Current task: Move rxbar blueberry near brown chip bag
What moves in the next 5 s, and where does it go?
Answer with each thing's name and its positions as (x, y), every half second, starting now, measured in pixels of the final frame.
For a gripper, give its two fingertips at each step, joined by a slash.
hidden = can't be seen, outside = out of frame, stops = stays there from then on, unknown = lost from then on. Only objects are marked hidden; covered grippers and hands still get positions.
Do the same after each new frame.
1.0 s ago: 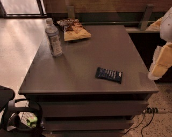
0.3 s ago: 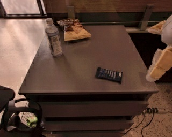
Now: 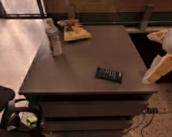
robot gripper: (145, 81)/(148, 36) (140, 83)/(145, 42) (129, 85)/(134, 48) (126, 85)/(130, 50) (120, 86)/(123, 53) (116, 88)/(120, 56) (115, 91)/(118, 59) (112, 89)/(114, 63) (110, 86)/(112, 66) (108, 81)/(110, 69) (108, 80)/(109, 70)

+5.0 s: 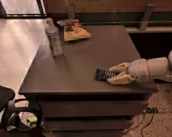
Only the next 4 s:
dark blue snack bar: (108, 76) (116, 66) (123, 56) (129, 40) (126, 30) (116, 26) (108, 26) (103, 28) (101, 29)
robot gripper: (108, 80)/(109, 70) (115, 70)/(117, 60) (123, 59)/(125, 51) (129, 43)/(132, 35) (125, 32)/(130, 25) (115, 27)/(120, 21) (107, 27)/(112, 22) (102, 29)/(106, 24) (99, 30)/(103, 25)

